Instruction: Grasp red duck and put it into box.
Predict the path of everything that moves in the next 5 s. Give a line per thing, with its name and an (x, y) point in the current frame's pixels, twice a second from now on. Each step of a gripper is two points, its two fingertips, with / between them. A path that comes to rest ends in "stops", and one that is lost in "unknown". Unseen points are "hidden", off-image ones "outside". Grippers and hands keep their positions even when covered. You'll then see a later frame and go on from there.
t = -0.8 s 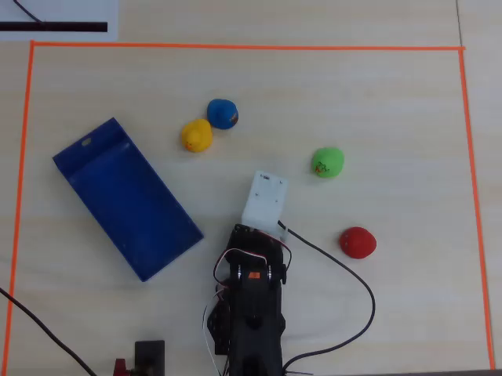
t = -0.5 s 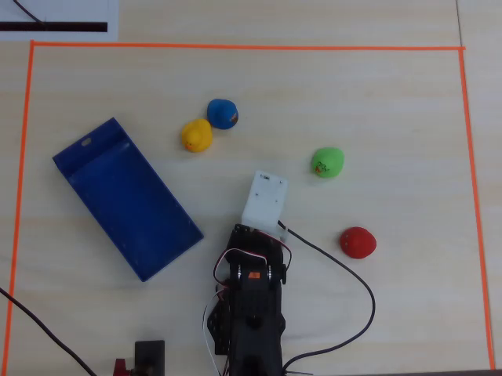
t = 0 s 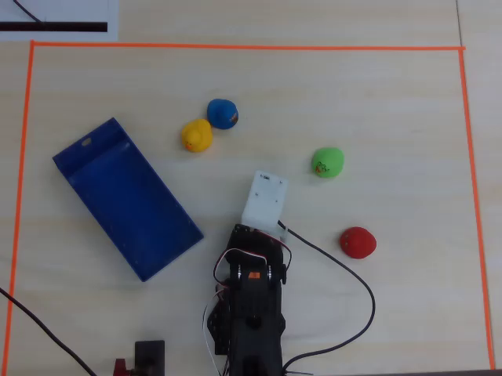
gripper: (252, 232)/(251, 231) (252, 232)/(251, 231) (252, 232)/(251, 231) (253, 232)/(252, 232) (267, 220)/(267, 220) (358, 208)/(338, 187) (416, 255)/(390, 220) (389, 250)/(365, 216) (396, 243)/(371, 208) (387, 245)/(363, 212) (377, 252)/(353, 220)

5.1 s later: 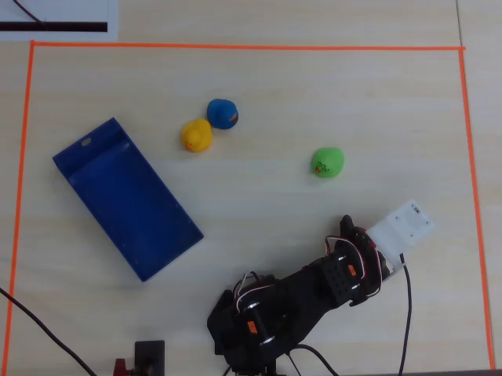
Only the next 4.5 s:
red duck: (358, 243) hidden hidden (238, 192) hidden hidden (146, 231) stops
gripper: (377, 252)/(352, 220) (374, 250)/(368, 243) (368, 232)/(364, 228) (273, 188)/(268, 183) (169, 195)/(164, 192) (155, 215)/(142, 212) (209, 175)/(194, 169) (234, 196)/(234, 196) (238, 209)/(238, 209) (241, 231)/(236, 229)

